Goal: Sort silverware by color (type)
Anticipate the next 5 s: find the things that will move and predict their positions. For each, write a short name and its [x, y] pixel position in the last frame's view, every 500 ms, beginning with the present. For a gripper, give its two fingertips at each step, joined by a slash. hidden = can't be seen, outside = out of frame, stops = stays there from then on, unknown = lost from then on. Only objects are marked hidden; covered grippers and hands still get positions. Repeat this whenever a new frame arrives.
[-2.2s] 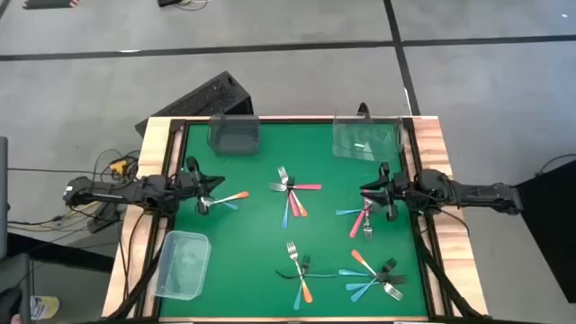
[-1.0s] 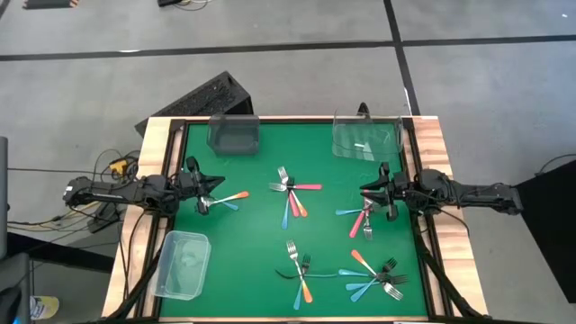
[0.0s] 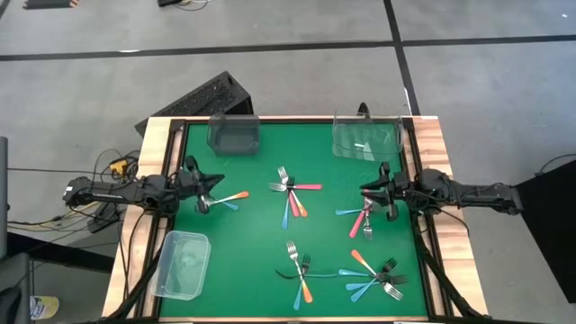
robot's left gripper: [225, 178]/[225, 178] [224, 179]/[224, 179] [221, 168]/[222, 170] [222, 160]/[225, 165] [230, 163]/[233, 169] [233, 167]/[235, 173] [230, 162]/[233, 167] [225, 155]/[229, 160] [232, 165]/[234, 170] [230, 162]/[233, 166] [229, 161]/[232, 165]
robot's right gripper: [361, 193]/[360, 187] [378, 181]/[375, 175] [372, 155]/[374, 150] [356, 157]/[359, 153] [345, 152]/[349, 147] [320, 161]/[326, 155] [305, 187]/[310, 180] [307, 195]/[309, 186] [307, 191]/[309, 182] [297, 188]/[299, 179] [298, 193]/[299, 185]

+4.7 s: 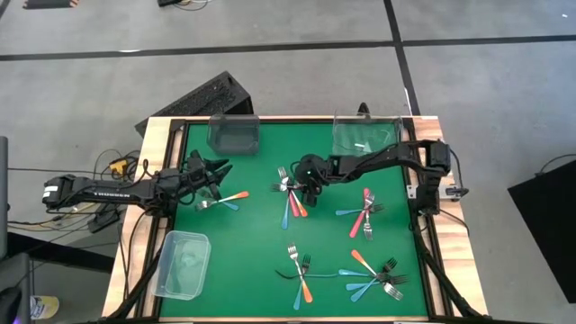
pink-handled fork: [297, 187] [305, 185] [320, 174] [336, 148] hidden hidden [360, 144] stops
blue-handled black fork: [288, 203] [291, 203] [293, 207] [298, 212] stops
pink-handled fork: [290, 193] [296, 192] [301, 200] [303, 212] stops
orange-handled fork: [293, 193] [299, 193] [306, 203] [318, 214] stops
robot's left gripper: [230, 161]/[232, 165] [229, 160]/[232, 164] [226, 156]/[229, 160] [227, 158]/[230, 162] [227, 159]/[230, 164] [228, 165]/[232, 169] [235, 165]/[237, 170] [268, 181]/[270, 187] [278, 181]/[280, 187] [278, 180]/[280, 186] [286, 194]/[286, 201]
robot's right gripper: [297, 190]/[298, 182] [303, 190]/[303, 187] [317, 179]/[317, 177] [333, 151]/[334, 148] [368, 134]/[369, 132] [362, 135]/[365, 129] [339, 155]/[344, 148] [343, 178]/[347, 171] [308, 205]/[309, 197] [308, 213]/[309, 206] [304, 205]/[304, 204]

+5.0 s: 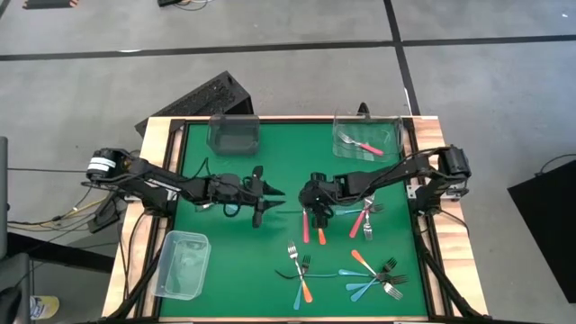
blue-handled black fork: [301, 212] hidden [294, 206] [284, 195] [248, 146] hidden hidden [234, 140] stops
robot's left gripper: [286, 194]/[286, 201] [294, 197]/[294, 203] [294, 199]/[294, 204] [290, 196]/[290, 196] [242, 144]/[242, 144] [228, 134]/[228, 135] [228, 130]/[231, 134] [252, 138]/[255, 145] [274, 171]/[276, 180] [264, 171]/[268, 179] [266, 173]/[269, 181]
robot's right gripper: [304, 205]/[304, 204] [298, 203]/[298, 202] [298, 204]/[298, 203] [296, 204]/[296, 202] [297, 197]/[301, 187] [305, 192]/[309, 183] [329, 188]/[334, 179] [351, 184]/[358, 177] [331, 207]/[338, 201] [315, 213]/[322, 208] [314, 214]/[319, 209]

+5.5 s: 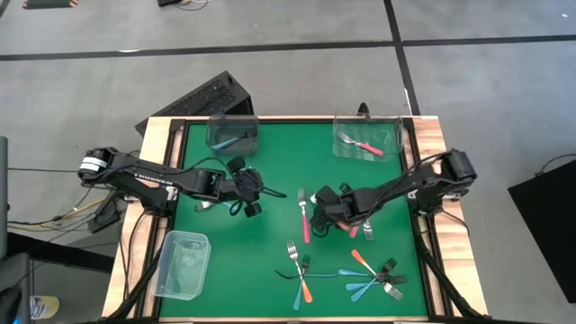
orange-handled fork: [329, 213] [320, 206] [311, 202] [306, 202] [301, 195] [255, 206] [218, 227] [205, 246] [191, 265] [189, 266] [186, 266]
robot's left gripper: [260, 179]/[263, 186] [274, 191]/[276, 199] [286, 183]/[289, 191] [286, 179]/[289, 183] [287, 180]/[287, 180] [249, 187]/[249, 187] [191, 217]/[191, 217] [183, 241]/[183, 241] [193, 241]/[193, 244] [182, 236]/[184, 246] [219, 200]/[223, 210]
robot's right gripper: [320, 205]/[321, 204] [311, 205]/[311, 204] [302, 195]/[302, 195] [295, 194]/[295, 193] [296, 191]/[296, 191] [297, 191]/[302, 183] [297, 190]/[302, 182] [298, 193]/[303, 185] [298, 192]/[303, 184] [300, 191]/[306, 183] [316, 187]/[321, 178]

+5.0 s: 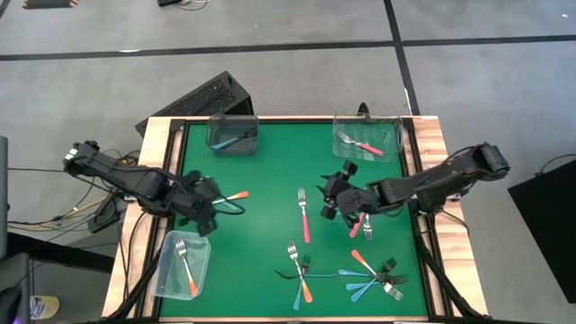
pink-handled fork: [362, 216] [362, 216] [362, 216] hidden hidden hidden hidden hidden hidden [372, 166] [369, 133]
blue-handled black fork: [359, 211] [359, 211] [359, 211] [359, 211] [359, 211] [359, 211] [357, 211] [350, 211] [340, 207] [331, 202] [331, 202]
robot's left gripper: [219, 200]/[223, 210] [279, 191]/[281, 203] [287, 186]/[290, 197] [284, 185]/[288, 196] [282, 182]/[286, 193] [281, 181]/[285, 192] [280, 180]/[284, 191] [279, 180]/[283, 191] [276, 181]/[280, 191] stops
robot's right gripper: [316, 187]/[321, 178] [352, 188]/[357, 180] [366, 212]/[371, 204] [360, 221]/[367, 216] [356, 223]/[362, 219] [356, 219]/[365, 216] [355, 218]/[365, 217] [353, 220]/[360, 218] [360, 210]/[363, 208] [376, 171]/[378, 168] [372, 141]/[374, 137]

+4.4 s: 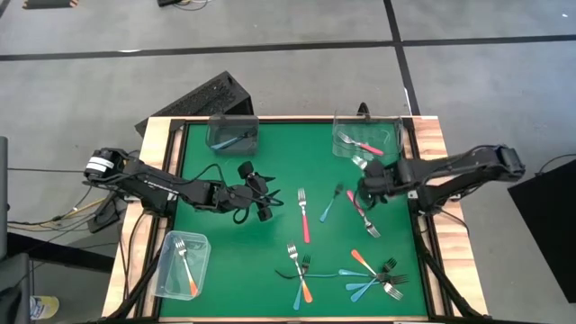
pink-handled fork: [373, 173] [370, 140] [367, 134] stops
robot's left gripper: [275, 179]/[280, 189] [275, 177]/[280, 187] [271, 179]/[276, 189] [268, 181]/[273, 191] [250, 159]/[256, 169] [264, 182]/[269, 192] stops
robot's right gripper: [376, 181]/[379, 179] [373, 143]/[374, 140] [373, 139]/[381, 129] [340, 170]/[349, 161] [332, 199]/[336, 188] [317, 209]/[322, 204] [326, 201]/[334, 197] [330, 199]/[338, 195] [332, 201]/[341, 199] stops

